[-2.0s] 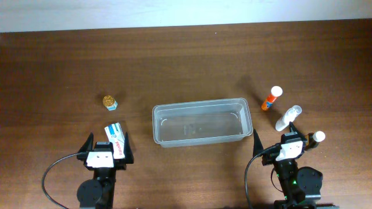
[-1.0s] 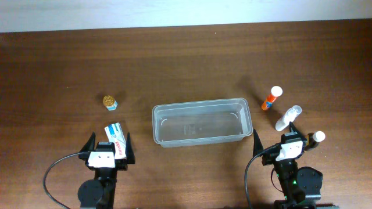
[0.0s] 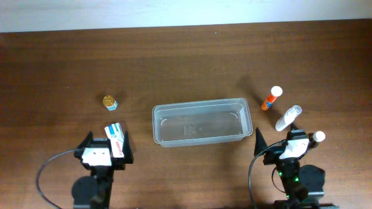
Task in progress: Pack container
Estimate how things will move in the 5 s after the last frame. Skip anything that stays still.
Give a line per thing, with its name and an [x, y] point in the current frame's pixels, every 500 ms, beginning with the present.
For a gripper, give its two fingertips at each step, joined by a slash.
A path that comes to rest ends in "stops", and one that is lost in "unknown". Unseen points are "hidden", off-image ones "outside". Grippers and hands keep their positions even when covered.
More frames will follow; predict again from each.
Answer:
orange tube with white cap: [271, 98] [271, 98] [271, 98] [271, 98] [271, 98] [268, 97] [271, 90] [263, 95] [252, 102] [241, 109] [239, 111]
robot's left gripper: [90, 132]/[123, 132] [91, 117]/[124, 117] [98, 112]/[129, 113] stops
robot's right gripper: [259, 129]/[288, 125] [268, 98]/[299, 98] [271, 84]/[300, 89] [266, 93]/[287, 97] [266, 94]/[277, 95] [266, 94]/[270, 94] [274, 87]/[278, 87] [240, 102]/[244, 101] [234, 112]/[245, 110] [234, 114]/[246, 112] [269, 90]/[295, 93]

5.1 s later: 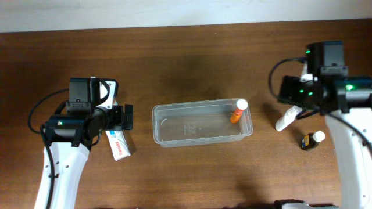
orange tube with white cap: [239, 111] [239, 111] [239, 111] [239, 111] [239, 111] [239, 111] [231, 113] [218, 117] [208, 121] stops
white spray bottle: [288, 118] [288, 118] [289, 118] [289, 118] [288, 120] [270, 122] [246, 125] [228, 127] [213, 130] stops
robot's right gripper: [281, 92]/[306, 97] [283, 113]/[304, 120] [287, 114]/[297, 117] [291, 114]/[293, 115] [295, 118]/[297, 119] [269, 125]/[272, 125] [254, 117]/[257, 117] [249, 115]/[251, 115] [249, 118]/[249, 118] [278, 102]/[290, 105] [313, 124]/[332, 137]

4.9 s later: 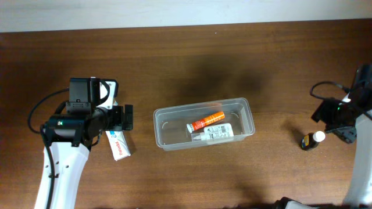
dark bottle with white cap: [312, 140] [312, 140] [310, 141] [306, 142] [269, 127] [239, 116] [238, 120] stops
white Panadol box: [117, 141] [117, 141] [117, 141] [117, 141] [117, 141] [117, 141] [117, 141] [117, 141] [118, 138] [119, 124] [155, 121]
robot's left gripper: [98, 113]/[130, 113] [98, 113]/[130, 113] [98, 115]/[130, 115] [98, 115]/[130, 115] [98, 114]/[130, 115] [98, 115]/[130, 115] [98, 115]/[130, 115] [87, 125]/[117, 115] [101, 151]/[126, 139] [106, 144]/[118, 138] [163, 101]/[175, 107]
robot's right gripper: [315, 119]/[335, 132] [306, 131]/[323, 143] [311, 135]/[317, 139] [308, 137]/[311, 139] [250, 115]/[254, 114] [238, 115]/[243, 115] [236, 116]/[247, 115] [282, 97]/[316, 105] [282, 104]/[314, 112] stops

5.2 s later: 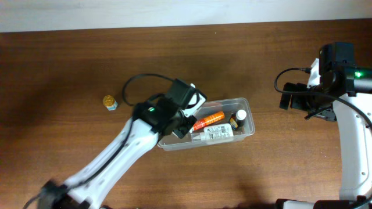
small jar with gold lid: [110, 103] [110, 103] [110, 103] [110, 103] [110, 103] hidden hidden hidden [207, 125] stops
robot's left gripper: [178, 111]/[189, 120] [163, 107]/[182, 126] [90, 86]/[122, 85] [98, 109]/[124, 105] [106, 107]/[117, 105] [106, 107]/[116, 105] [145, 104]/[156, 106] [191, 122]/[202, 129] [172, 111]/[196, 125] [97, 90]/[129, 88] [91, 111]/[127, 110]
robot's right gripper: [282, 104]/[314, 112] [282, 104]/[314, 112] [282, 104]/[314, 112] [282, 104]/[314, 112] [282, 104]/[314, 112] [282, 104]/[314, 112] [282, 103]/[314, 112] [282, 103]/[314, 112] [282, 103]/[314, 112] [267, 96]/[298, 98] [275, 117]/[308, 118]

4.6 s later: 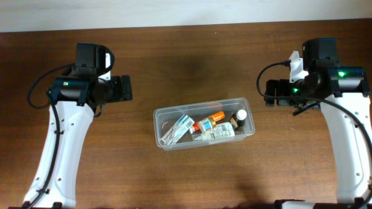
robot's left gripper: [93, 92]/[125, 88] [87, 122]/[124, 121] [89, 154]/[124, 154] [89, 162]/[124, 161] [89, 162]/[124, 161] [89, 162]/[124, 161] [89, 162]/[124, 161] [79, 152]/[115, 149] [93, 135]/[125, 133] stops
robot's right gripper: [266, 98]/[297, 99] [275, 130]/[309, 130] [274, 143]/[307, 143] [270, 135]/[304, 132] [259, 126]/[291, 120] [256, 129]/[287, 123] stops

